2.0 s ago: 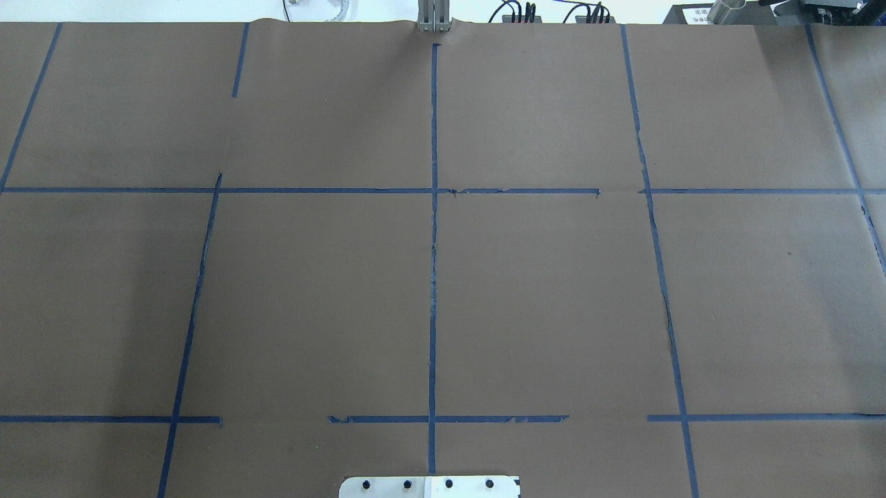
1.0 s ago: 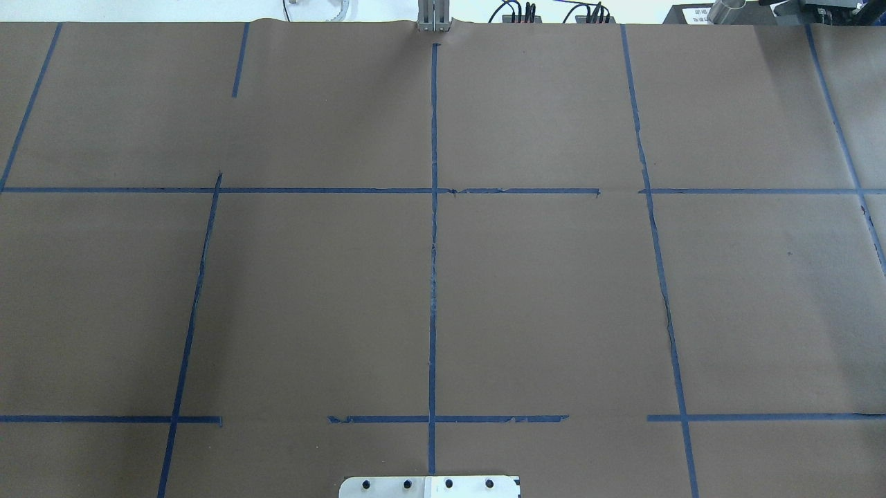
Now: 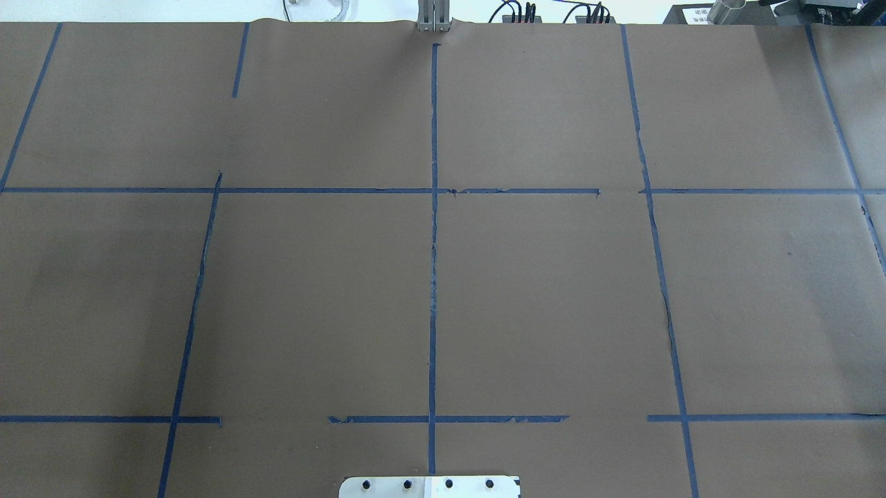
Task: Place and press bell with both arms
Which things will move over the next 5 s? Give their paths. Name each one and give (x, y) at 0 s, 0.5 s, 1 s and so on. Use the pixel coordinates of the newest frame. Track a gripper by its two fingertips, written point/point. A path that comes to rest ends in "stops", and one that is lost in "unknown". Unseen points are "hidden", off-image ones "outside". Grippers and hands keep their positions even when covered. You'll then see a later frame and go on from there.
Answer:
light blue bell: hidden hidden hidden hidden hidden hidden hidden hidden (6, 299) (126, 257) (290, 241)
robot's left gripper: outside outside outside outside outside outside outside outside outside (98, 266)/(139, 273) (265, 255)/(307, 256)

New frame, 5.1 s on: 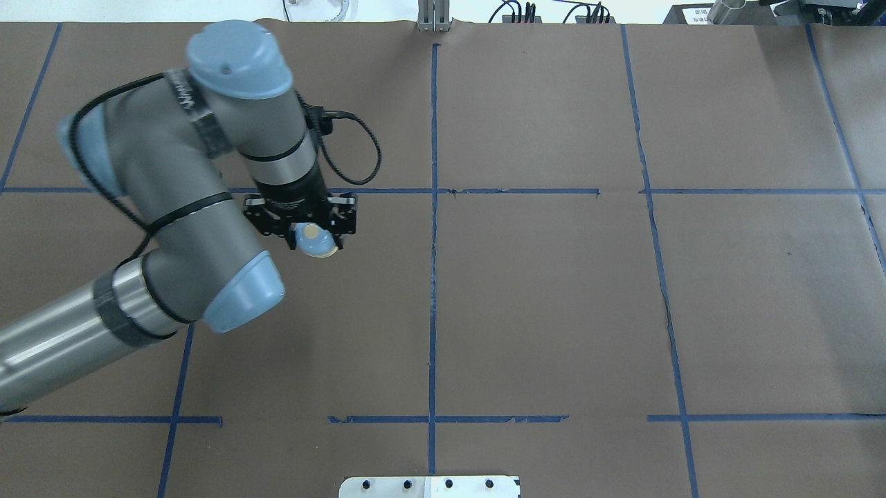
light blue bell: (317, 238) (399, 225) (414, 220) (429, 215) stops
robot's left gripper: (286, 250)/(328, 250) (386, 237)/(423, 233) (419, 227)/(453, 222) (413, 227)/(446, 222) (412, 233)/(447, 228) (410, 227)/(458, 220) (388, 201)/(440, 195) (236, 194)/(290, 201) (3, 178)/(60, 197) outside outside
robot's right gripper: outside outside outside outside outside outside outside outside (816, 182)/(864, 179) (681, 170)/(732, 170) (539, 196)/(593, 199)

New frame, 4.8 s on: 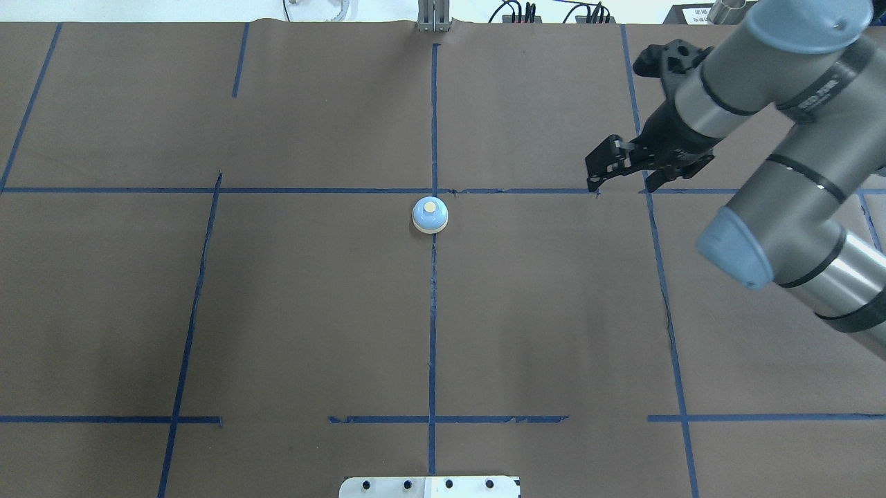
robot's right gripper: (590, 188)/(643, 189) (484, 198)/(539, 203) (413, 194)/(464, 198) (418, 204)/(434, 205) (427, 204)/(427, 204) (427, 214)/(427, 214) (416, 198)/(416, 198) (419, 168)/(438, 170) (486, 127)/(538, 133) (650, 121)/(702, 113) (812, 170)/(862, 155)

